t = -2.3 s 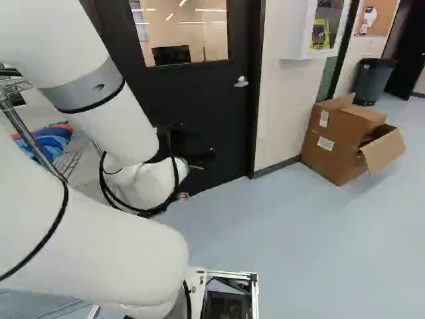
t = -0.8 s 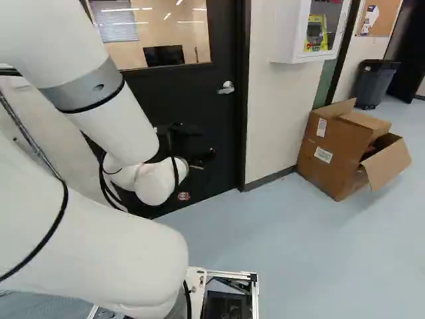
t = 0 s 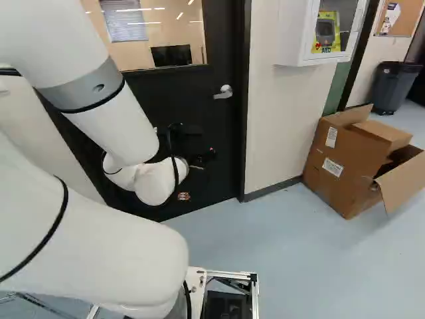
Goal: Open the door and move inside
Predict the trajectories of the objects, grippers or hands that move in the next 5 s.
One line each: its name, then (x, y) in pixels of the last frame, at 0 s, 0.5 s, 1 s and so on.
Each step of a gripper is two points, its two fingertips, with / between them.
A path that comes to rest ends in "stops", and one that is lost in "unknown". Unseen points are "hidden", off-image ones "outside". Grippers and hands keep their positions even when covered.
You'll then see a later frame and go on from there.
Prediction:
black door with window: (149, 102) (147, 104) (142, 107) stops
black robot gripper: (210, 151)/(214, 154) (210, 151)/(214, 154) (210, 151)/(214, 154) (210, 149)/(214, 152) (211, 142)/(216, 144) (213, 132)/(217, 135) (214, 122)/(218, 125) (214, 112)/(219, 115) (214, 100)/(219, 102) (216, 91)/(221, 93) (220, 91)/(224, 92)

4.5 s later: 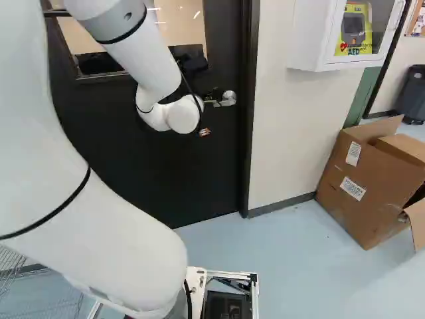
black robot gripper: (216, 91)/(221, 93) (220, 91)/(224, 92) (221, 94)/(226, 95) (222, 98)/(226, 100) (222, 106)/(226, 107) (222, 111)/(227, 113) (222, 115)/(227, 116) (224, 116)/(228, 118) (225, 114)/(229, 116) (224, 112)/(228, 114) (220, 109)/(225, 112)

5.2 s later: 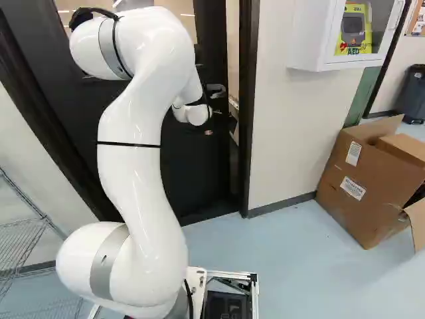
black door with window: (133, 104) (133, 103) (132, 102) (129, 102) (126, 101) (123, 99) stops
black robot gripper: (218, 108)/(223, 111) (213, 107)/(217, 110) (207, 107)/(212, 109) (200, 105)/(205, 106) (195, 103)/(200, 105) (194, 103)/(199, 104) (194, 104)/(199, 105) (194, 105)/(199, 107) (196, 108)/(201, 109) (199, 111)/(204, 112) (202, 114)/(206, 116)

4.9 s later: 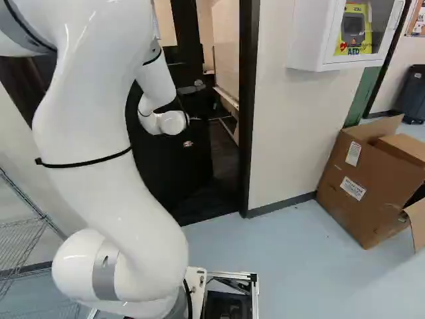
black door with window: (122, 99) (122, 99) (122, 99) (122, 99) (122, 99) (123, 99) (128, 100) (144, 101) (164, 102) (164, 104) (162, 105)
black robot gripper: (201, 114)/(206, 116) (204, 118)/(209, 120) (207, 122)/(212, 124) (209, 125)/(214, 127) stops

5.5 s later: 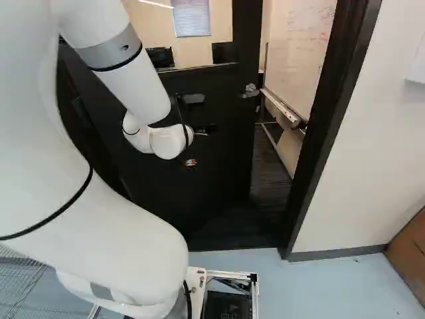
black door with window: (161, 107) (160, 109) (159, 110) (159, 110) (151, 109) (143, 107) (135, 106) (127, 106) (120, 106) (113, 106) (104, 107)
black robot gripper: (211, 126)/(216, 129) (211, 126)/(216, 129) (210, 125)/(215, 128) (209, 124)/(213, 127) (203, 121)/(208, 124) (198, 118)/(203, 120) (191, 115)/(196, 117) (185, 113)/(189, 115) (179, 112)/(183, 114) (172, 110)/(177, 112) (166, 109)/(171, 111)

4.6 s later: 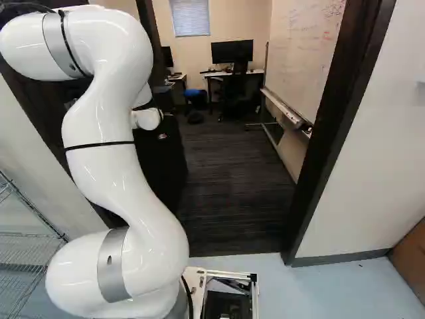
black door with window: (112, 106) (103, 107) (97, 108) stops
black robot gripper: (171, 110)/(176, 112) (166, 109)/(171, 111) (167, 109)/(172, 111) (174, 109)/(178, 111) (182, 110)/(186, 112) (188, 112)/(192, 114) (195, 113)/(200, 115) (201, 114)/(206, 116) (205, 115)/(210, 117) (208, 116)/(213, 118) (209, 118)/(213, 120)

